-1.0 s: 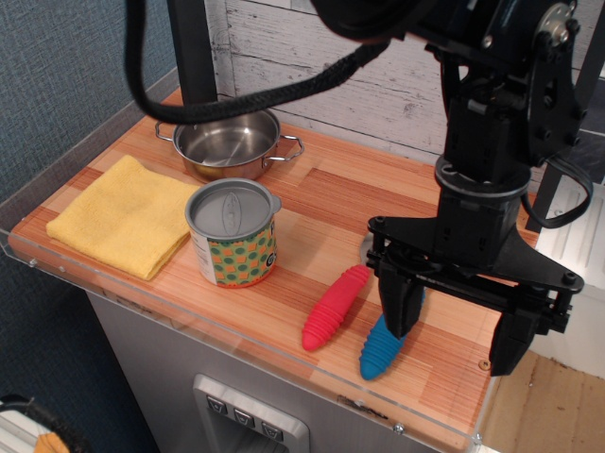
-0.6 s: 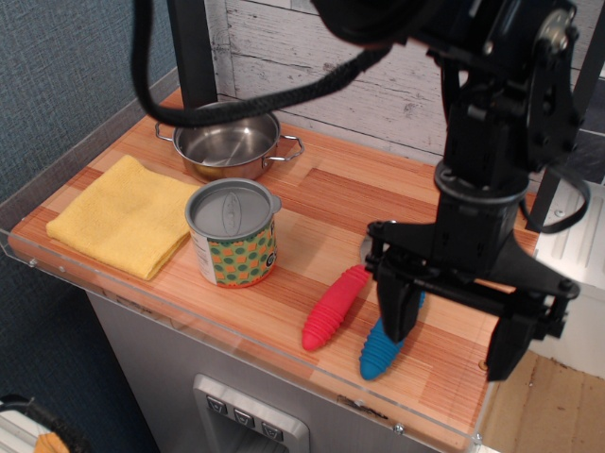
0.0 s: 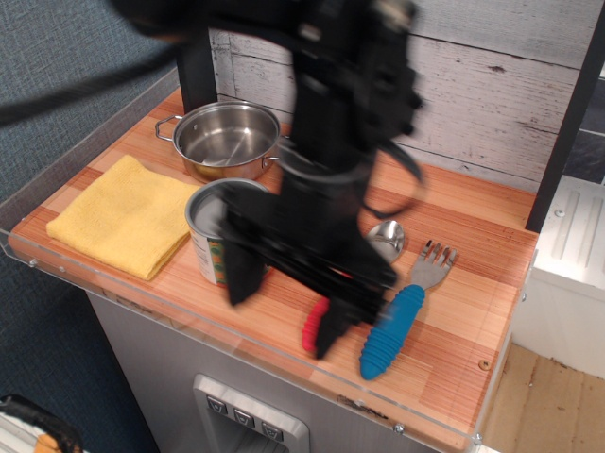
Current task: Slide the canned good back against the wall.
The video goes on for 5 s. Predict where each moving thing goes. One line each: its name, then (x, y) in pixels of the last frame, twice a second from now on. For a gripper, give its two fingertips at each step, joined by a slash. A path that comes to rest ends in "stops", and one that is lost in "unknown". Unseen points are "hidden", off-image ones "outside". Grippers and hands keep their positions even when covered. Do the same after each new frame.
green and orange dotted can: (233, 233) (233, 233) (233, 233) (233, 233) (234, 230) (248, 215) (275, 201) (304, 188) (329, 179) (355, 171) (378, 163)
black robot gripper: (237, 302)/(320, 357) (143, 256)/(198, 314) (99, 241)/(134, 291) (123, 234)/(157, 281) (157, 222)/(189, 266) (180, 205)/(216, 247) (212, 189)/(249, 228) (241, 174)/(279, 213) (268, 164)/(306, 203) (295, 156)/(335, 194) (318, 148)/(362, 185)

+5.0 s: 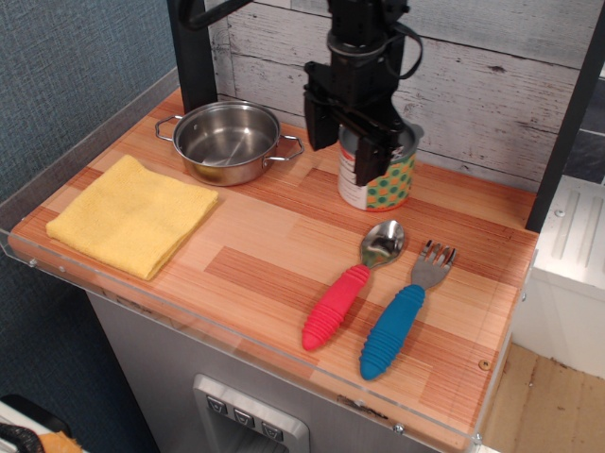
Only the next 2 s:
black robot gripper: (318, 148)/(362, 185) (303, 143)/(354, 178) (264, 143)/(321, 175) (182, 129)/(247, 148) (97, 109)/(170, 121)

